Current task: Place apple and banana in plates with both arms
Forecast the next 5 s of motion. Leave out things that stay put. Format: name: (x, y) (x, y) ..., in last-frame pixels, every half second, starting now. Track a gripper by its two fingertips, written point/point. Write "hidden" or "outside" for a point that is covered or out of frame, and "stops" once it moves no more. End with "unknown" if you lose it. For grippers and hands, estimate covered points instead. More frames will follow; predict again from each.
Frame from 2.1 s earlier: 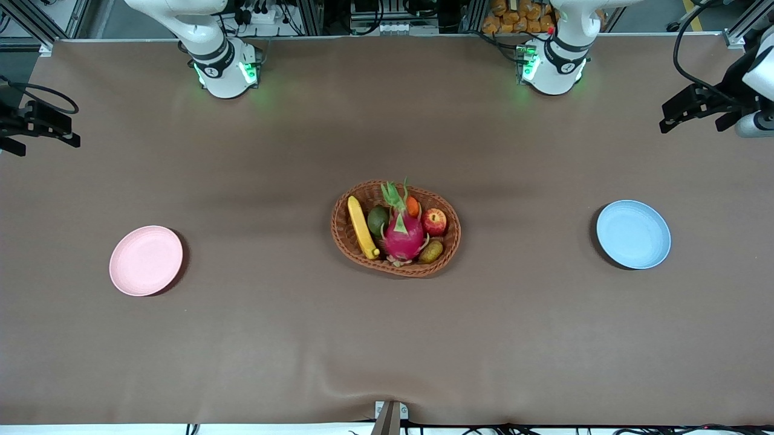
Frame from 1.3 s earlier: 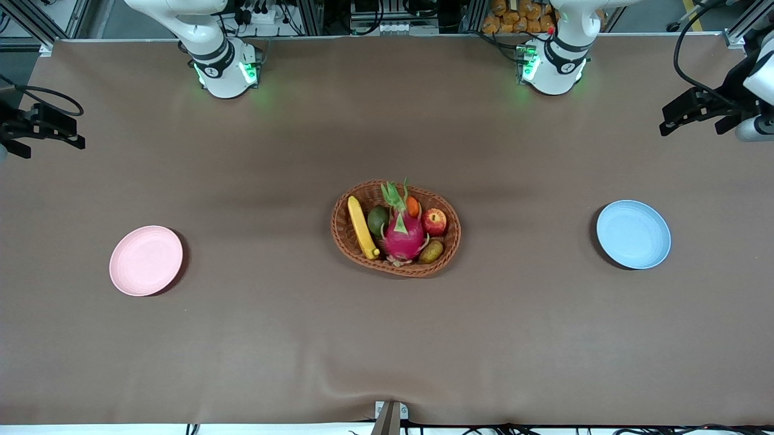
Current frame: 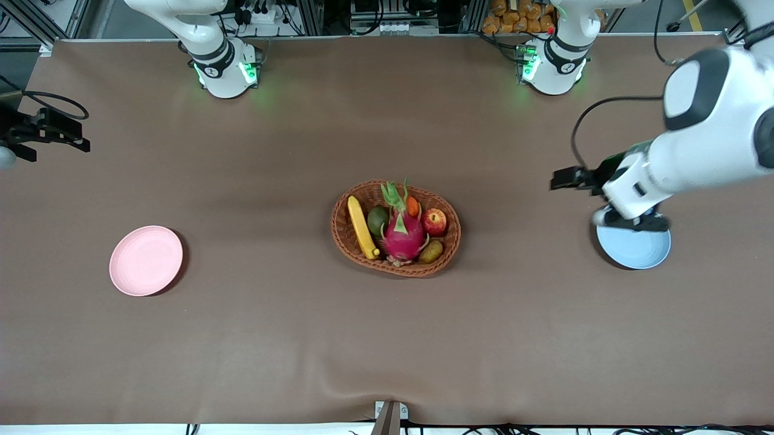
red apple: (434, 221) (434, 221) (434, 221) (434, 221) (434, 221) (434, 223) (433, 224) (433, 221) (445, 214) (500, 215) (565, 223)
robot's left gripper: (553, 186)/(591, 190) (478, 199)/(512, 209) (438, 198)/(469, 215) (435, 205)/(463, 224) (429, 210)/(455, 229) (424, 207)/(450, 227) (422, 210)/(446, 228) (423, 213)/(442, 229) (431, 199)/(451, 215) (490, 204)/(516, 218) (561, 219)/(589, 225)
robot's right gripper: (37, 156)/(87, 147) (37, 156)/(87, 147) (37, 156)/(87, 147) (38, 156)/(88, 147) (39, 156)/(88, 147) (40, 155)/(89, 146) (43, 157)/(91, 147) (44, 158)/(92, 149) (45, 158)/(93, 149) (54, 163)/(100, 153) (84, 182)/(124, 172)

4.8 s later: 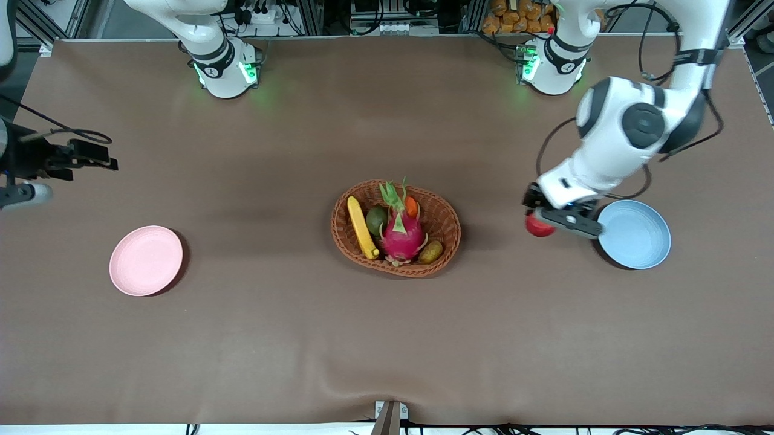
red apple: (541, 222) (592, 225) (624, 219) (629, 220) (633, 221) stops
robot's left gripper: (532, 214)/(559, 223) (582, 220)/(609, 223) (614, 215)/(639, 217) (621, 217)/(643, 218) (622, 218)/(644, 220) (629, 219)/(652, 222) (631, 221)/(660, 226) (649, 223)/(681, 230) (651, 226)/(686, 232) (655, 196)/(698, 204) (673, 174)/(721, 178)
robot's right gripper: (73, 175)/(115, 166) (109, 202)/(146, 193) (192, 223)/(222, 210) (298, 248)/(329, 229) (333, 260)/(362, 238) (346, 262)/(371, 247) (357, 259)/(379, 246) (359, 262)/(380, 249) (363, 258)/(381, 247) (366, 256)/(381, 246) (370, 255)/(378, 249)

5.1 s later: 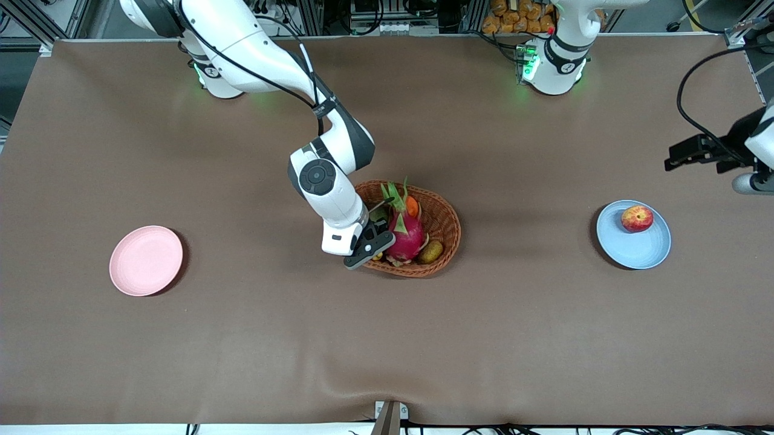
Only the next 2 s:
yellow banana: (362, 228) (363, 224) (333, 228) (225, 248) (156, 252)
robot's left gripper: (668, 166)/(716, 167) (690, 127)/(739, 125) (698, 119)/(748, 117) (698, 133)/(749, 130) (691, 135)/(742, 133)
robot's right gripper: (370, 255)/(378, 250) (369, 250)/(378, 244) (337, 257)/(347, 251) (203, 286)/(214, 285) (122, 282)/(133, 282)

